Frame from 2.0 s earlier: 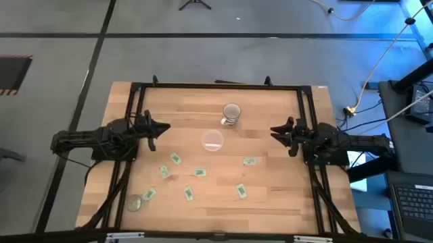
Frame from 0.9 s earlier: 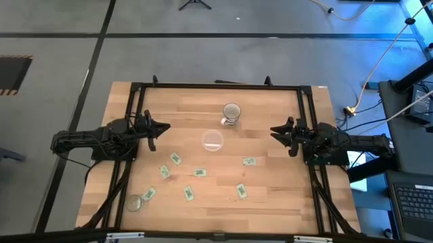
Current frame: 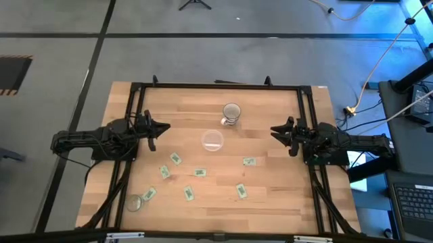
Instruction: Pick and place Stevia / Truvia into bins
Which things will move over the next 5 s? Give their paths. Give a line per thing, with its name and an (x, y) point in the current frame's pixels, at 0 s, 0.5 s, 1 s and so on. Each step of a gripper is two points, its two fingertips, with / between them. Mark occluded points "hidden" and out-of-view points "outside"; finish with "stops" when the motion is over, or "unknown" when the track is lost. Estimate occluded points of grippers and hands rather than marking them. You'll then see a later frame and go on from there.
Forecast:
green sweetener packet: (249, 161) (249, 161) (249, 161) (249, 161) (249, 161) hidden hidden hidden hidden hidden (225, 133)
robot's right gripper: (271, 134)/(271, 128) (271, 134)/(271, 129) (253, 131)/(255, 127) (248, 155)/(252, 152) (253, 161)/(258, 158) (252, 163)/(257, 160) (253, 164)/(257, 161) (257, 163)/(258, 161) (258, 162)/(258, 162) (250, 154)/(250, 154) (231, 137)/(231, 137)

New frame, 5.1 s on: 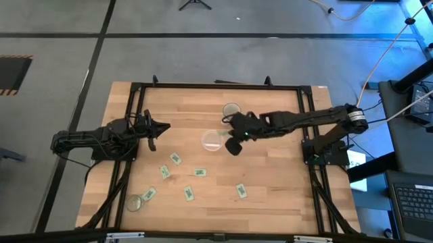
green sweetener packet: (225, 133) hidden hidden (212, 143) stops
robot's right gripper: (229, 133)/(229, 133) (219, 137)/(219, 137) (218, 142)/(218, 141) (217, 142)/(218, 141) (223, 150)/(225, 145) (241, 170)/(241, 163) (244, 187)/(243, 181) stops

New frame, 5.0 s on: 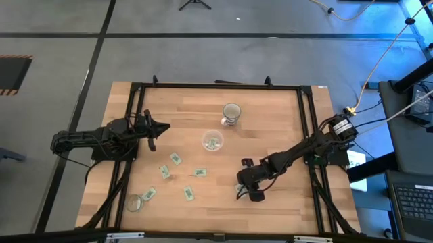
green sweetener packet: (242, 191) (241, 191) (240, 188) (228, 160) (217, 137) (212, 139) (214, 142) hidden hidden (216, 140) (216, 140)
robot's left gripper: (170, 125)/(170, 126) (170, 125)/(170, 126) (170, 125)/(170, 126) (170, 125)/(170, 126) (170, 125)/(170, 126) (170, 125)/(170, 126) (170, 125)/(170, 126) (170, 125)/(170, 126) (170, 125)/(170, 126) (170, 125)/(171, 129) (187, 144)/(186, 149)
robot's right gripper: (242, 188)/(241, 183) (241, 188)/(240, 183) (241, 185)/(241, 185) (232, 167)/(232, 167) (218, 130)/(218, 129) (212, 134)/(212, 134) (214, 140)/(214, 140) (213, 142)/(213, 141) (214, 142)/(215, 140) (222, 131)/(226, 122) (246, 124)/(251, 116)

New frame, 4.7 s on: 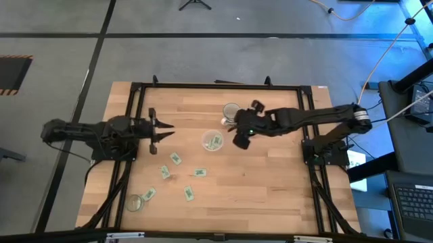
robot's left gripper: (175, 127)/(176, 132) (193, 157)/(191, 161) (201, 173)/(199, 176) (199, 174)/(196, 178) (197, 175)/(195, 179) (196, 173)/(193, 177) (196, 172)/(194, 175) (195, 173)/(194, 174) (197, 173)/(197, 173) stops
robot's right gripper: (235, 125)/(239, 117) (246, 123)/(251, 116) (259, 125)/(264, 117) (261, 132)/(265, 125) (260, 133)/(264, 126) (260, 133)/(264, 126) (260, 133)/(264, 126) (261, 134)/(264, 127) (260, 136)/(264, 129) (259, 138)/(263, 131) (240, 147)/(243, 141)

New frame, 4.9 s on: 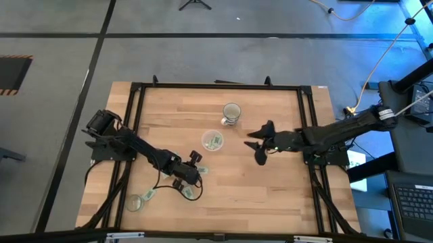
green sweetener packet: (202, 169) (206, 170) (210, 171) (212, 169) (213, 169) (214, 169) (214, 169) (216, 167) (217, 160) (216, 149) (215, 138)
robot's left gripper: (198, 174)/(198, 174) (200, 173)/(200, 173) (205, 172)/(205, 172) (208, 172)/(208, 172) (209, 172)/(209, 172) (211, 172)/(211, 172) (211, 172)/(211, 172) (210, 174)/(210, 174) (206, 177)/(206, 177) (210, 161)/(210, 161) (208, 159)/(208, 159)
robot's right gripper: (244, 143)/(247, 136) (230, 156)/(233, 149) (224, 162)/(228, 158) (222, 171)/(226, 168) (219, 174)/(223, 172) (218, 172)/(222, 170) (219, 171)/(221, 170) (221, 170)/(221, 170) (221, 158)/(221, 158) (228, 134)/(228, 134) (221, 137)/(221, 137)

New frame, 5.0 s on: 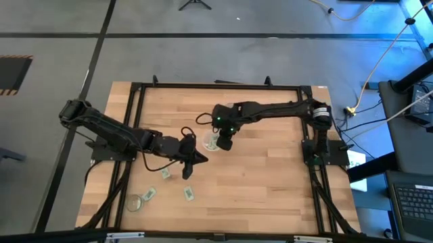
green sweetener packet: (176, 159) hidden hidden hidden hidden hidden (199, 168) (208, 174) (214, 177) stops
robot's left gripper: (208, 159)/(208, 159) (208, 158)/(208, 158) (207, 159)/(207, 159) (176, 153)/(176, 153) (175, 156)/(175, 156) (184, 162)/(184, 162) (202, 171)/(202, 171) (209, 174)/(209, 174) (210, 176)/(210, 176) stops
robot's right gripper: (221, 137)/(221, 137) (218, 138)/(218, 137) (217, 139)/(218, 136) (221, 140)/(222, 135) (222, 143)/(223, 138) (228, 151)/(228, 146) (232, 169)/(230, 163) (226, 179)/(223, 174) (218, 182)/(216, 177) stops

